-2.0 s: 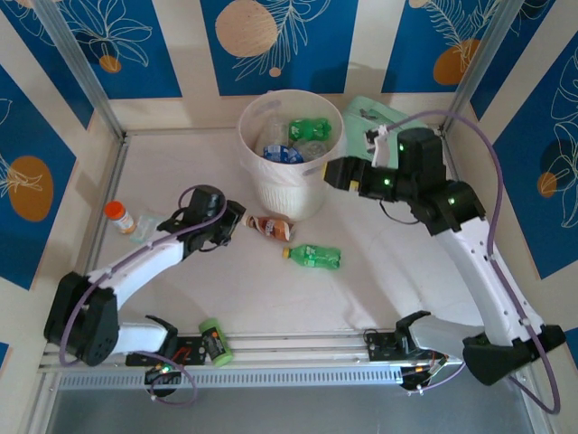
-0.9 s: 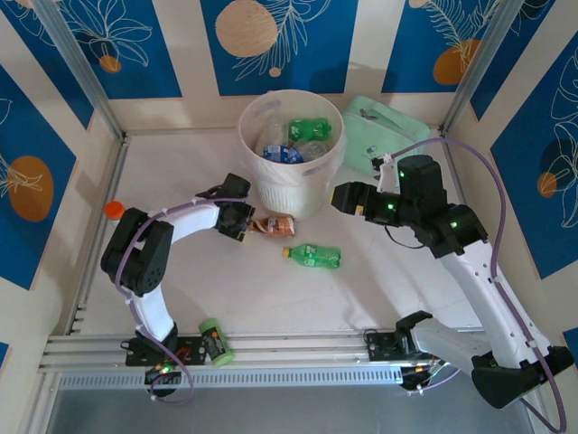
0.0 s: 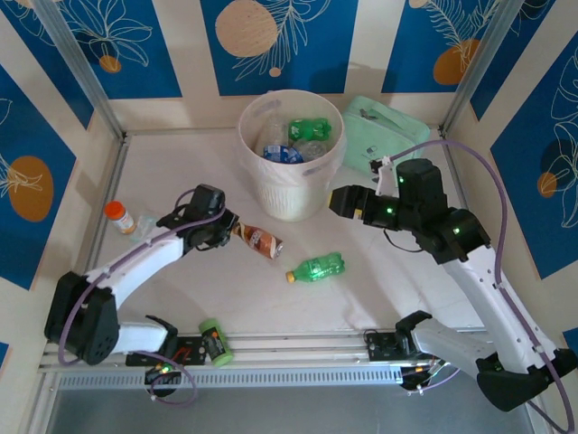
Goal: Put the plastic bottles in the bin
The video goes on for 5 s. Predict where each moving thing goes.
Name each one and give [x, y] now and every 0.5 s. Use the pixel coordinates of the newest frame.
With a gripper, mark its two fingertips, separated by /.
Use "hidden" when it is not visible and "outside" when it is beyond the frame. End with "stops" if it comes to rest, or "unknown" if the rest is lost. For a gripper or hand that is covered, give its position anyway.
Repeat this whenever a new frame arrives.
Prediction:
brown-labelled plastic bottle: [258, 240] [261, 210] [265, 188] [268, 180] [280, 142] [294, 104] [302, 100] [303, 108] [301, 109] [294, 116] [292, 124]
green bottle with yellow cap: [318, 268] [317, 267] [314, 259] [310, 249] [308, 247] [310, 251] stops
robot's left gripper: [231, 229]/[235, 223] [229, 199]/[231, 192] [238, 170]/[238, 164] [240, 167]/[239, 162] [231, 178]/[239, 150] [218, 195]/[239, 180] [220, 204]/[240, 192] [228, 214]/[244, 204] [235, 222]/[250, 213] stops
robot's right gripper: [330, 199]/[350, 205] [292, 220]/[313, 226] [279, 196]/[298, 205] [278, 184]/[291, 191] [287, 159]/[298, 165] [311, 102]/[323, 111] [305, 93]/[321, 105] [318, 97]/[332, 107] [315, 86]/[326, 93] [300, 101]/[310, 107] [296, 122]/[308, 127]

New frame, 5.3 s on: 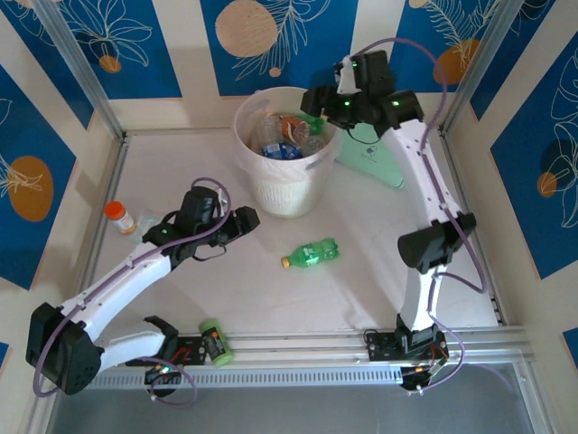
green bottle with yellow cap: [312, 254] [311, 250] [311, 250] [311, 250] [314, 251] [322, 239] [302, 159] [302, 117] [287, 117] [291, 147] [290, 147]
robot's left gripper: [242, 229]/[258, 220] [267, 256]/[285, 257] [276, 252]/[294, 261] [281, 258]/[295, 268] [289, 265]/[294, 269] [292, 253]/[296, 258] [263, 190]/[270, 194] [274, 142]/[281, 147] [253, 129]/[259, 134] [238, 124]/[261, 144] [280, 102]/[292, 106]
robot's right gripper: [304, 107]/[322, 114] [348, 162]/[368, 169] [362, 196]/[378, 211] [364, 194]/[378, 209] [366, 194]/[380, 209] [363, 194]/[376, 212] [355, 187]/[369, 203] [349, 186]/[365, 201] stops

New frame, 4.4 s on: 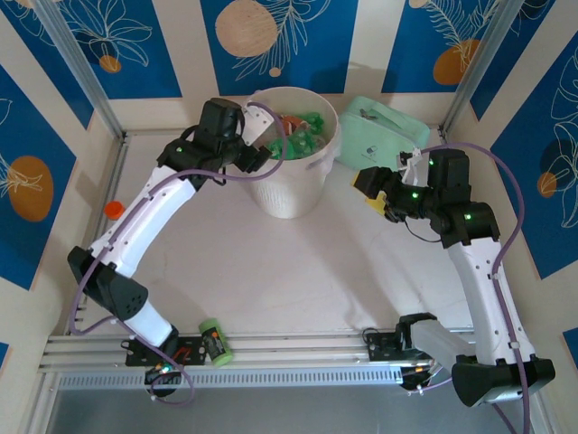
green bottle with yellow cap: [291, 147] [290, 147] [288, 147] hidden [278, 149] stops
robot's left gripper: [241, 128]/[263, 149] [260, 106]/[275, 111] [316, 134]/[325, 136] [304, 145]/[311, 145] [290, 139]/[302, 140] [270, 132]/[279, 131] [269, 129]/[284, 126] [194, 117]/[233, 114] [151, 223]/[185, 221] [160, 213]/[192, 211] [164, 209]/[195, 208]
robot's right gripper: [353, 182]/[368, 198] [350, 183]/[365, 199] [350, 187]/[365, 201] [351, 189]/[366, 203] [351, 189]/[366, 203] [351, 189]/[366, 203] [352, 188]/[368, 203] [380, 177]/[401, 195] [394, 217]/[425, 230] [380, 207]/[410, 213] [370, 204]/[400, 205]

